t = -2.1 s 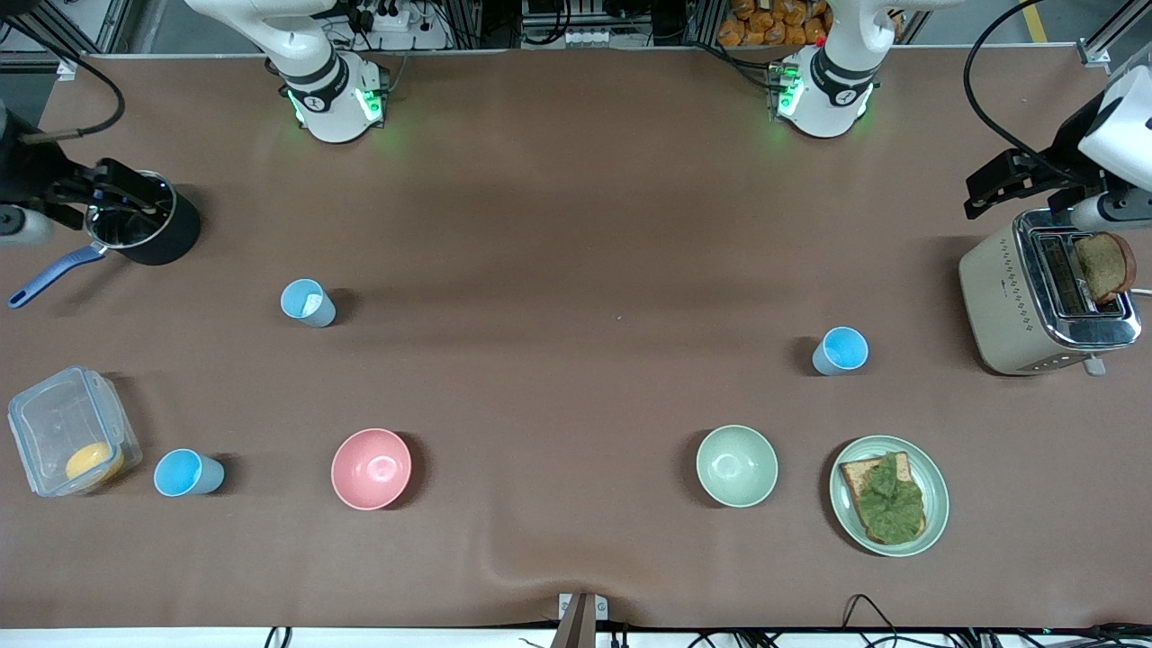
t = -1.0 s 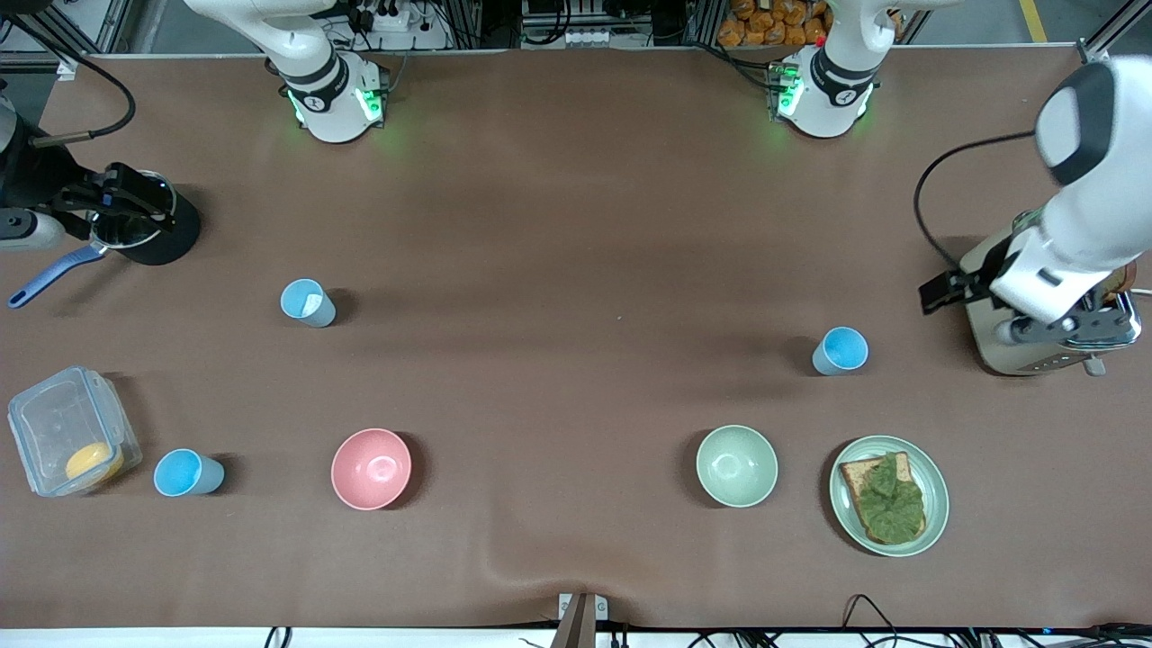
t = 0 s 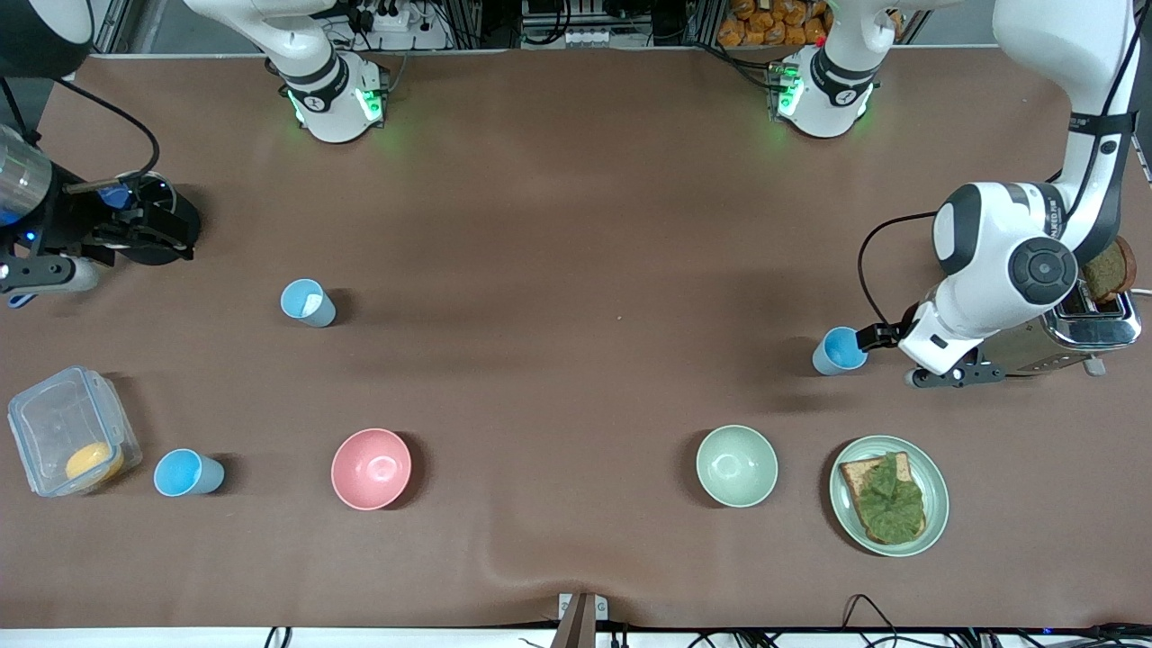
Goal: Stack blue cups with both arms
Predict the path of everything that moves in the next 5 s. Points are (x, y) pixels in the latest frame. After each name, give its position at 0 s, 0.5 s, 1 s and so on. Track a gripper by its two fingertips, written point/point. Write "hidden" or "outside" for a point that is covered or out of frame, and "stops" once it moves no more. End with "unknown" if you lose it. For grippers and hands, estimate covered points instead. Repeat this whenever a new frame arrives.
pale blue cup: (308, 302) (308, 302) (308, 302) (308, 302) (308, 302) (308, 302) (308, 302) (308, 302) (316, 308) (367, 311) (463, 303)
robot's left gripper: (866, 348)/(918, 344) (857, 351)/(908, 347) (849, 353)/(898, 350) (845, 353)/(890, 350) (849, 353)/(874, 352) (855, 353)/(864, 353) (852, 354)/(854, 354) (855, 358)/(857, 358) (856, 358)/(858, 358) (854, 355)/(856, 355) (840, 355)/(842, 355)
robot's right gripper: (116, 258)/(188, 252) (122, 266)/(193, 254) (131, 271)/(200, 258) (175, 309)/(237, 297) (210, 321)/(263, 311) (225, 309)/(273, 299) (243, 306)/(289, 296) (271, 311)/(300, 304) (291, 315)/(292, 315) (335, 320)/(336, 320) (448, 301)/(449, 301)

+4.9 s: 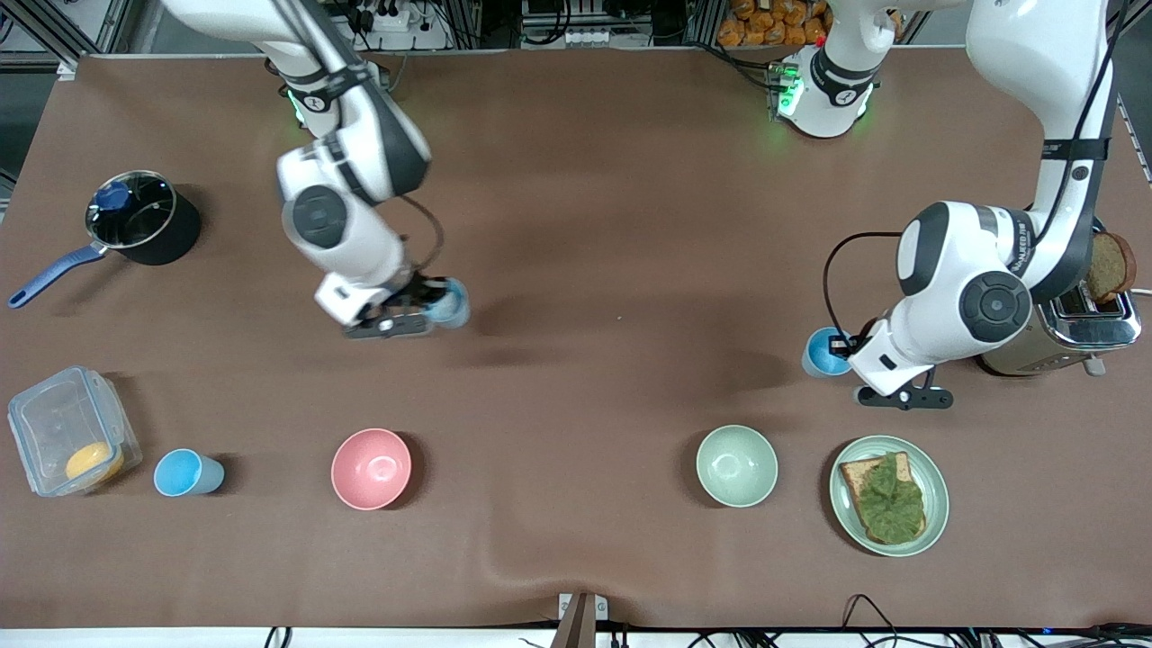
pale blue cup: (445, 304) (530, 297) (544, 302) stops
bright blue cup: (826, 353) (779, 342) (729, 330) (672, 315) (614, 299) (557, 283) (551, 287) (547, 291) stops
robot's left gripper: (847, 356)/(849, 356) (799, 344)/(801, 344) (748, 329)/(750, 329) (688, 307)/(690, 306) (635, 285)/(637, 284) (578, 271)/(581, 270) (561, 277)/(563, 277) (558, 279)/(562, 278) (558, 312)/(596, 296) (665, 339)/(718, 311) (806, 333)/(874, 314)
robot's right gripper: (424, 305)/(425, 305) (513, 296)/(514, 296) (522, 301)/(535, 303) (479, 303)/(526, 312) (329, 316)/(385, 323) (186, 291)/(247, 291) (127, 279)/(191, 279) (125, 279)/(190, 278) (97, 280)/(166, 280) (76, 270)/(152, 271) (76, 271)/(152, 271)

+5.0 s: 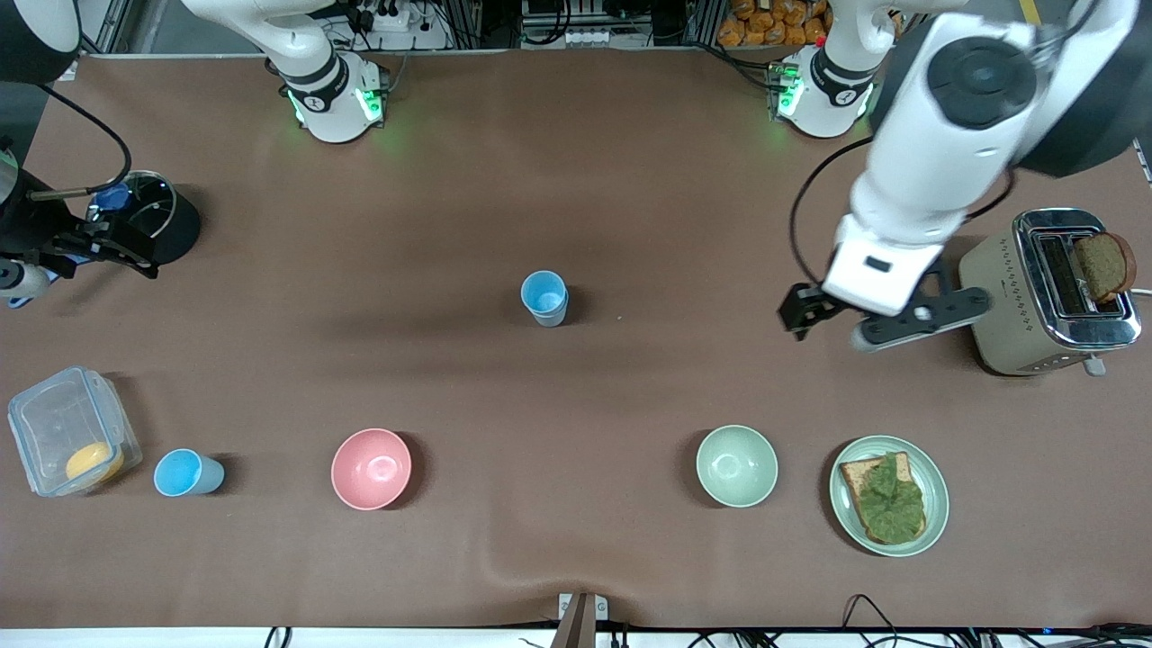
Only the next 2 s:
robot's left gripper: (798, 335)/(865, 315) (867, 317)/(942, 305) (887, 291)/(963, 280) (909, 262)/(989, 256) (932, 229)/(1010, 226)

